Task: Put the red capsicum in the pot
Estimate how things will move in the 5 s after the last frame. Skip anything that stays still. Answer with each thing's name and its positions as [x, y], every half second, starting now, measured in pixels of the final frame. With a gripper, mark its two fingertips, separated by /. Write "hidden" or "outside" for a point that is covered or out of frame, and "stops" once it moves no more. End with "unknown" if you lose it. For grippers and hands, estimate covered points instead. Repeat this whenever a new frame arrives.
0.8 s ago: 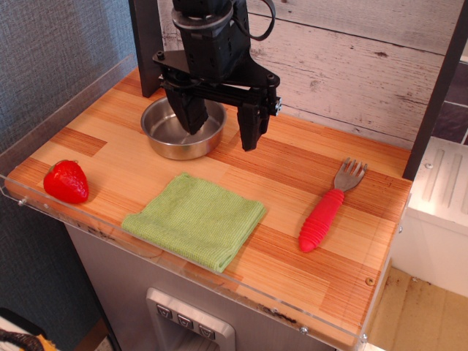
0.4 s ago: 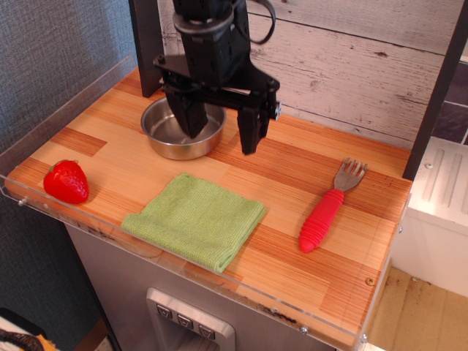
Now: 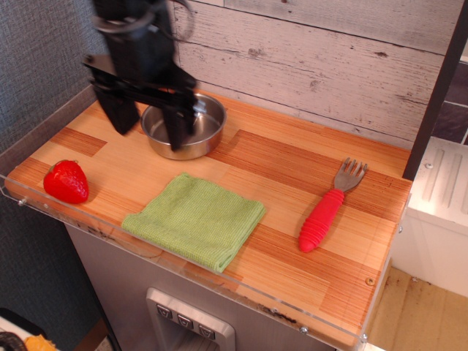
red toy capsicum: [67, 183] [67, 183] [67, 183] [67, 183] [69, 184] [77, 164] [106, 116] [137, 126] [154, 127] [170, 130] [182, 132]
black robot gripper: [124, 133]/[176, 149] [48, 128]/[93, 150] [19, 159]/[58, 180] [31, 179]/[72, 199] [46, 181]/[88, 199] [56, 160]/[97, 175] [86, 113]/[128, 127] [117, 125]/[157, 136] [134, 127]/[173, 137] [143, 125]/[185, 136] [143, 116]/[189, 128]

